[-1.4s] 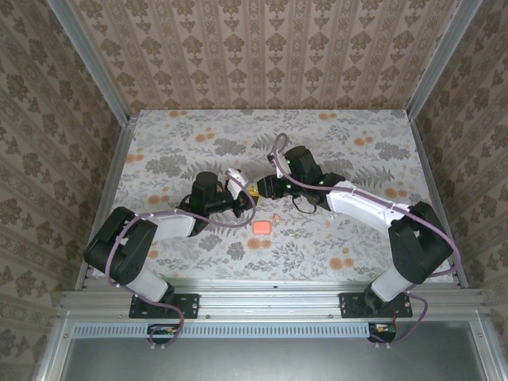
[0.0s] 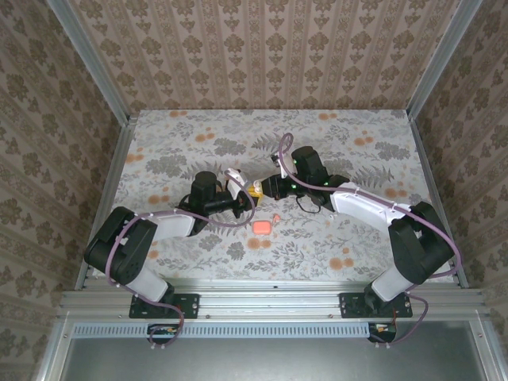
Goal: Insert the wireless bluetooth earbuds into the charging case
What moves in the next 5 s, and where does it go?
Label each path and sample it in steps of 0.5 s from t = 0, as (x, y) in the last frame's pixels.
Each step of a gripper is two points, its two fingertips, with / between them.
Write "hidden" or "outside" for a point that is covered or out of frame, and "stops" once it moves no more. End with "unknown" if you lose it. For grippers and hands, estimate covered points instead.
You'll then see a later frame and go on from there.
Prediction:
white charging case: (258, 186) (259, 185) (260, 184) (259, 183) (258, 182) (258, 182) (259, 182) (251, 176) (230, 169) (217, 168) (214, 170)
robot's left gripper: (260, 192)/(262, 195) (260, 192)/(262, 195) (261, 190)/(263, 194) (261, 190)/(263, 194) (262, 188)/(264, 191) (262, 187)/(264, 191) (262, 188)/(264, 191) (256, 186)/(259, 189) (225, 175)/(228, 177) (214, 177)/(218, 178) (213, 177)/(216, 178)
robot's right gripper: (261, 186)/(263, 185) (264, 186)/(265, 186) (264, 184)/(266, 184) (263, 181)/(264, 180) (262, 182)/(263, 181) (259, 182)/(261, 182) (260, 183)/(261, 182) (266, 186)/(269, 185) (260, 160)/(270, 160) (254, 164)/(264, 165) (255, 162)/(263, 163)

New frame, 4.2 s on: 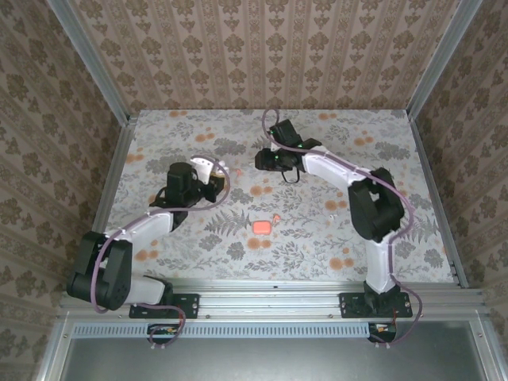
white charging case: (220, 167) (216, 169) (214, 170) (214, 170) (216, 172) (226, 177) (246, 181) (254, 186) stops
robot's left gripper: (219, 176)/(223, 177) (213, 177)/(217, 178) (213, 177)/(216, 178) (212, 178)/(216, 179) (213, 179)/(216, 180) (220, 187)/(224, 188) (243, 188)/(245, 190) (254, 192)/(255, 196) (255, 194)/(256, 197) stops
robot's right gripper: (259, 163)/(269, 164) (254, 162)/(263, 163) (254, 163)/(262, 163) (254, 164)/(260, 164) (252, 164)/(257, 164) (258, 173)/(262, 172) (269, 175)/(271, 172) (265, 187)/(266, 182) (261, 186)/(261, 182) (259, 186)/(260, 182) (258, 190)/(259, 185)

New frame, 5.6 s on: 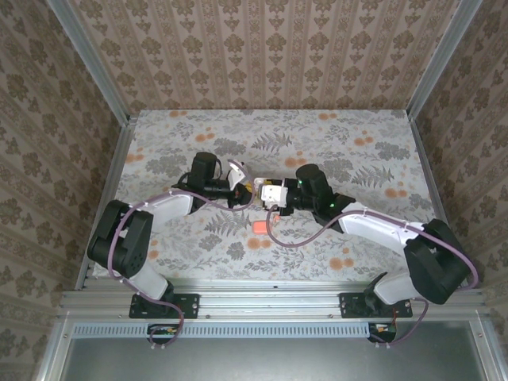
white charging case: (258, 187) (259, 186) (254, 187) (253, 189) (252, 191) (251, 192) (250, 193) (249, 194) (249, 194) (250, 191) (256, 189)
white earbud: (259, 186) (262, 187) (257, 187) (256, 189) (255, 191) (254, 193) (253, 194) (252, 195) (252, 195) (253, 193) (258, 191)
robot's left gripper: (259, 190)/(260, 194) (254, 190)/(256, 194) (249, 191)/(252, 195) (246, 195)/(248, 198) (246, 195)/(248, 198) (245, 197)/(247, 201) (244, 199)/(246, 202) (244, 199)/(246, 203) (244, 200)/(246, 203) (245, 196)/(247, 200) (254, 196)/(256, 200)
robot's right gripper: (262, 199)/(263, 187) (288, 188)/(296, 180) (318, 203)/(328, 195) (336, 217)/(333, 202) (334, 220)/(328, 207) (334, 220)/(328, 209) (334, 219)/(329, 209) (334, 218)/(329, 211) (333, 220)/(330, 215) (323, 209)/(322, 204) (303, 181)/(306, 177)

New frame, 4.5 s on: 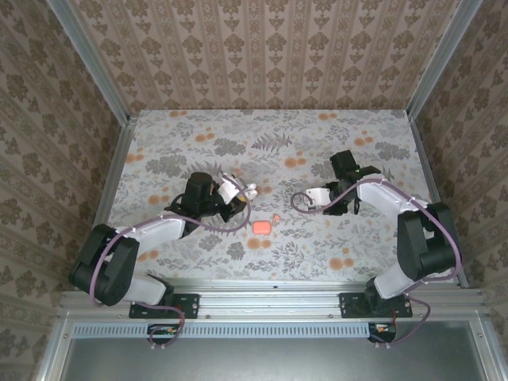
white charging case: (250, 191) (256, 189) (262, 188) (266, 186) (265, 184) stops
white earbud: (253, 193) (258, 191) (263, 190) (266, 188) stops
robot's left gripper: (245, 196)/(247, 200) (254, 196)/(256, 200) (262, 192)/(265, 196) (264, 192)/(266, 196) (264, 189)/(266, 193) stops
robot's right gripper: (323, 209)/(322, 205) (303, 181)/(306, 177) (283, 180)/(286, 177) (277, 181)/(280, 178) (274, 181)/(277, 178) (272, 181)/(275, 178) (271, 180)/(274, 177) (272, 181)/(275, 178) (270, 184)/(275, 179) stops

